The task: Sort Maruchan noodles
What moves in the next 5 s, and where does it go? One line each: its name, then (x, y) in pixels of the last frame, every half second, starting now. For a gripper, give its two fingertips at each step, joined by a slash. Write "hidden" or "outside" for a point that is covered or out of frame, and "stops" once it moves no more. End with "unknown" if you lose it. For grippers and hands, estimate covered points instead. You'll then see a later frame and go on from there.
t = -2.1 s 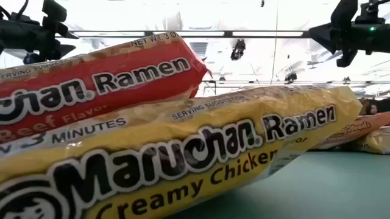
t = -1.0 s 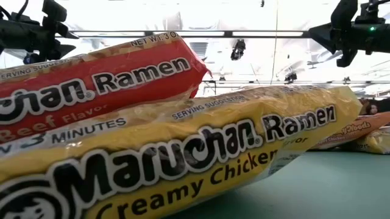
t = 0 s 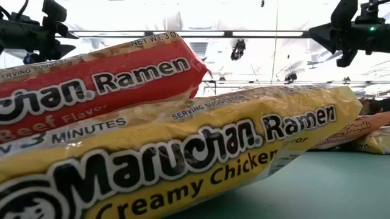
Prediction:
robot's right gripper: (305, 34)/(306, 37) (305, 34)/(306, 37) (305, 34)/(306, 37) (305, 34)/(306, 37) (305, 34)/(306, 37) (305, 34)/(306, 37) (305, 34)/(306, 37) (306, 34)/(307, 36) (301, 36)/(301, 39) (298, 57)/(298, 61) (297, 59)/(296, 63)

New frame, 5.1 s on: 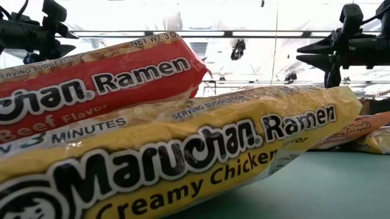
robot's left gripper: (78, 44)/(80, 36) (78, 44)/(80, 36) (78, 44)/(80, 36) (78, 44)/(80, 36) (83, 42)/(84, 34) (100, 30)/(98, 21) (111, 38)/(109, 30) (115, 40)/(113, 31) (116, 41)/(114, 32) (118, 41)/(117, 32) (141, 52)/(141, 44)
robot's right gripper: (297, 57)/(296, 61) (296, 43)/(296, 47) (293, 47)/(293, 50) (292, 62)/(292, 65) (293, 66)/(294, 68) (294, 63)/(295, 66) (290, 53)/(290, 57) (287, 59)/(288, 63) (287, 59)/(287, 63) (285, 59)/(286, 62) (276, 68)/(277, 73)

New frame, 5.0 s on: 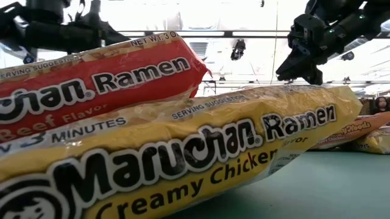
robot's left gripper: (139, 50)/(139, 43) (161, 81)/(164, 76) (178, 106)/(183, 104) (181, 120)/(186, 119) (178, 124)/(183, 123) (186, 134)/(191, 134) (190, 138)/(195, 138) stops
robot's right gripper: (277, 68)/(278, 73) (264, 74)/(267, 82) (251, 87)/(256, 93) (232, 102)/(238, 106) (214, 104)/(220, 107) (216, 117)/(223, 119) (223, 122)/(228, 124) (224, 113)/(230, 116) (226, 111)/(232, 114) (225, 114)/(233, 118) (220, 120)/(229, 126)

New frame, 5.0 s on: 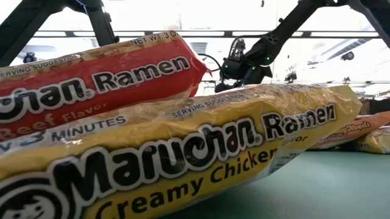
red ramen packet: hidden hidden hidden hidden hidden hidden (275, 83) (292, 89) hidden hidden hidden
robot's left gripper: (189, 139)/(194, 139) (189, 139)/(195, 139) (190, 134)/(196, 134) (187, 110)/(192, 109) (173, 95)/(177, 93) (169, 95)/(174, 94) (169, 95)/(174, 94) (169, 95)/(174, 94) (169, 96)/(174, 94) (173, 98)/(178, 96) (187, 105)/(192, 103)
robot's right gripper: (220, 120)/(228, 126) (218, 120)/(226, 126) (221, 122)/(224, 125) (224, 124)/(224, 124) (229, 112)/(229, 112) (245, 95)/(245, 95) (280, 77)/(280, 77) (297, 93)/(297, 93) (296, 97)/(296, 95) (268, 86)/(271, 87) (236, 99)/(239, 100)

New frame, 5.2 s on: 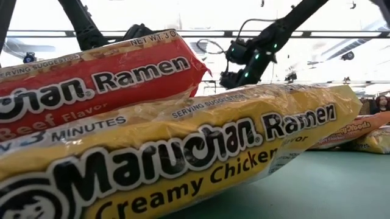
robot's left gripper: (189, 105)/(193, 103) (193, 98)/(197, 95) (194, 98)/(198, 95) (197, 100)/(203, 94) (195, 100)/(203, 91) (194, 100)/(202, 91) (203, 116)/(212, 106) (217, 118)/(226, 108) (217, 123)/(226, 113) (219, 120)/(226, 113) (221, 117)/(222, 117)
robot's right gripper: (228, 109)/(231, 109) (228, 127)/(230, 126) (241, 128)/(241, 129) (238, 116)/(238, 116) (240, 131)/(243, 131) (244, 138)/(245, 138) (241, 136)/(241, 136) (241, 136)/(241, 135) (234, 130)/(234, 128) (231, 127)/(232, 126) (242, 131)/(242, 130)

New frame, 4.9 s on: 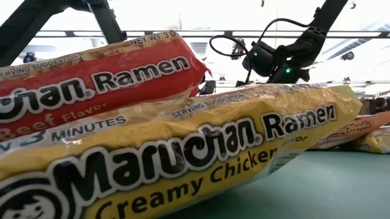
robot's left gripper: (221, 118)/(222, 117) (221, 110)/(221, 110) (200, 92)/(200, 92) (146, 83)/(146, 83) (119, 84)/(119, 84) (118, 101)/(118, 101) (104, 110)/(105, 111) (102, 105)/(106, 109) (146, 98)/(150, 96) (176, 83)/(177, 80) (174, 96)/(175, 91)
robot's right gripper: (238, 130)/(238, 129) (241, 107)/(241, 108) (241, 105)/(241, 106) (241, 105)/(241, 106) (241, 105)/(241, 106) (241, 105)/(241, 106) (241, 105)/(241, 106) (241, 105)/(241, 106) (240, 103)/(240, 105) (244, 98)/(245, 102) (255, 92)/(256, 100)

